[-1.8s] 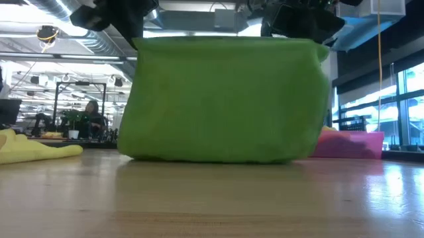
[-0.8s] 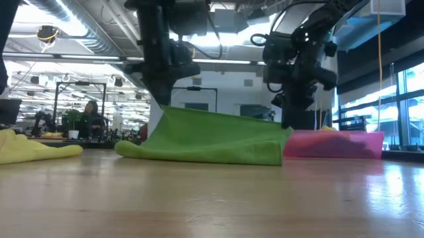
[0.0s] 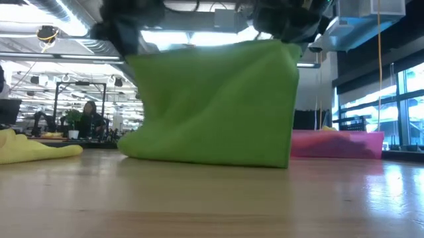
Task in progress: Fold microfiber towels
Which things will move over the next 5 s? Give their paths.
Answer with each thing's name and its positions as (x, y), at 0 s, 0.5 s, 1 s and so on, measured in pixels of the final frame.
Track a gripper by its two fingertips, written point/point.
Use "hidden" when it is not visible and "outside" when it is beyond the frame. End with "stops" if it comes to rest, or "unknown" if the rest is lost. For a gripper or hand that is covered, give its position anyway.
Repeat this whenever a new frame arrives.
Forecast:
green microfiber towel: (214, 110) (206, 116) (199, 123) (197, 136) (193, 140) (187, 145) (190, 150) (193, 155) (195, 156) (199, 158) (201, 158)
robot's left gripper: (133, 66)/(133, 66) (85, 42)/(85, 42) (108, 57)/(108, 57) (136, 104)/(136, 104) (149, 107)/(149, 107) (158, 106)/(161, 105) (160, 106)/(164, 104) (154, 107)/(162, 103) (139, 104)/(148, 99) (134, 103)/(143, 99) (153, 95)/(152, 93)
robot's right gripper: (286, 42)/(285, 42) (286, 36)/(286, 37) (283, 78)/(283, 79) (275, 116)/(275, 116) (269, 120)/(269, 121) (269, 119)/(269, 123) (265, 107)/(266, 119) (272, 125)/(265, 127) (277, 159)/(268, 160) (278, 144)/(267, 148) (275, 170)/(269, 171)

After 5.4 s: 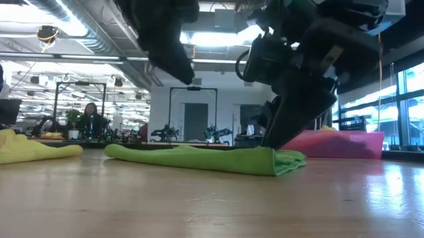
green microfiber towel: (211, 160) (213, 161) (213, 161) (213, 161) (213, 161) (215, 162) (215, 163) (213, 138) (214, 128) (210, 120) (198, 123)
robot's left gripper: (191, 82)/(192, 77) (242, 66)/(241, 56) (301, 116)/(301, 119) (267, 145)/(260, 149) (265, 162)/(258, 167) (263, 178)/(260, 185) (245, 175)/(245, 175) (234, 93)/(234, 93) (232, 75)/(232, 75) (223, 46)/(223, 46) (189, 62)/(189, 62)
robot's right gripper: (271, 147)/(265, 154) (343, 92)/(329, 103) (393, 57)/(377, 74) outside/(408, 72) outside/(408, 75) (423, 60)/(403, 76) (405, 62)/(390, 76) (367, 61)/(347, 71) (309, 120)/(284, 125) (312, 168)/(290, 162) (296, 138)/(294, 138)

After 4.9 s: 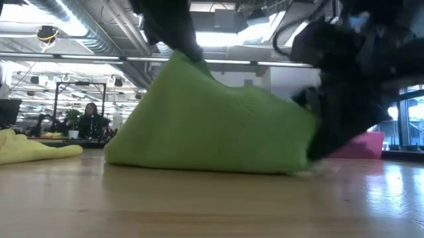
green microfiber towel: (204, 126) (176, 115) (166, 122) (167, 130) (168, 138) (166, 144) (160, 148) (154, 153) stops
robot's left gripper: (196, 60)/(196, 60) (136, 70)/(136, 70) (118, 76)/(118, 76) (134, 84)/(134, 84) (133, 109)/(133, 109) (126, 118)/(126, 118) (128, 120)/(129, 120) (103, 112)/(106, 118) (83, 108)/(85, 113) (88, 82)/(98, 79) (93, 95)/(105, 89)
robot's right gripper: (313, 162)/(311, 162) (250, 95)/(249, 95) (234, 103)/(234, 103) (225, 118)/(225, 118) (225, 122)/(225, 122) (226, 136)/(225, 136) (225, 129)/(224, 129) (225, 99)/(224, 108) (226, 95)/(225, 104) (231, 117)/(240, 132) (232, 139)/(254, 162)

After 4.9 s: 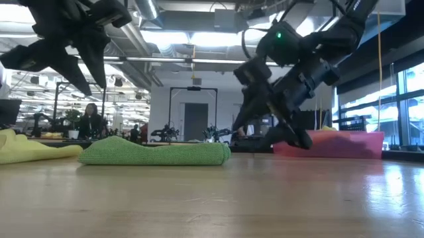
green microfiber towel: (154, 153) (146, 152) (138, 152) (134, 151) (163, 151) (215, 149) (239, 145) (254, 139) (263, 132) (273, 126) (286, 121)
robot's left gripper: (92, 95)/(104, 89) (88, 96)/(100, 90) (77, 95)/(89, 89) (61, 92)/(74, 85) (70, 91)/(83, 84) (87, 92)/(99, 85) (90, 92)/(102, 85) (116, 84)/(126, 76) (150, 72)/(159, 63) (150, 72)/(158, 63) (151, 76)/(160, 68)
robot's right gripper: (234, 131)/(250, 152) (210, 149)/(236, 181) (196, 157)/(217, 182) (203, 167)/(208, 172) (226, 159)/(227, 159) (268, 121)/(268, 121) (275, 114)/(275, 114) (254, 102)/(254, 102) (260, 106)/(260, 106) (271, 86)/(271, 86) (302, 96)/(302, 96)

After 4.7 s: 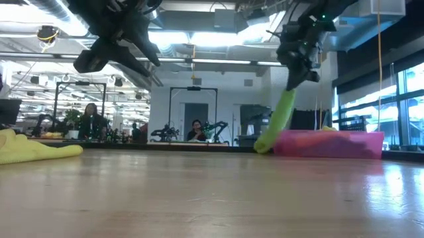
green microfiber towel: (277, 123) (292, 119) (303, 118) (312, 120) (314, 124) (314, 127) (314, 127) (314, 127) (314, 127) (316, 127) (319, 127)
robot's right gripper: (286, 91)/(286, 91) (309, 95)/(309, 95) (329, 95)/(329, 95) (335, 105)/(335, 105) (332, 105)/(337, 106) (305, 98)/(310, 100) (317, 131)/(321, 131) (330, 128)/(335, 128) (304, 117)/(308, 117) (336, 137)/(341, 137) (319, 119)/(324, 119)

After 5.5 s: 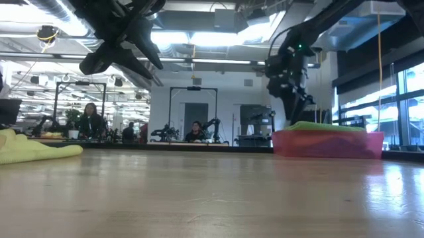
green microfiber towel: (322, 127) (328, 128) (335, 129) stops
yellow microfiber towel: (29, 149) (29, 149) (29, 149) (29, 149) (29, 149) (29, 149) (40, 152) (49, 154) (50, 155) (57, 155) (62, 155)
robot's left gripper: (153, 78)/(161, 69) (152, 77)/(160, 69) (151, 77)/(159, 69) (145, 85)/(153, 78) (83, 119)/(88, 119) (72, 147)/(82, 149) (105, 156)/(117, 153) (170, 121)/(183, 111) (96, 145)/(103, 147) (142, 163)/(155, 159) (171, 119)/(180, 114)
robot's right gripper: (288, 119)/(293, 122) (295, 149)/(301, 149) (284, 134)/(289, 136) (275, 101)/(280, 106) (279, 80)/(283, 89) (316, 77)/(320, 89) (307, 70)/(311, 83) (309, 69)/(313, 83) stops

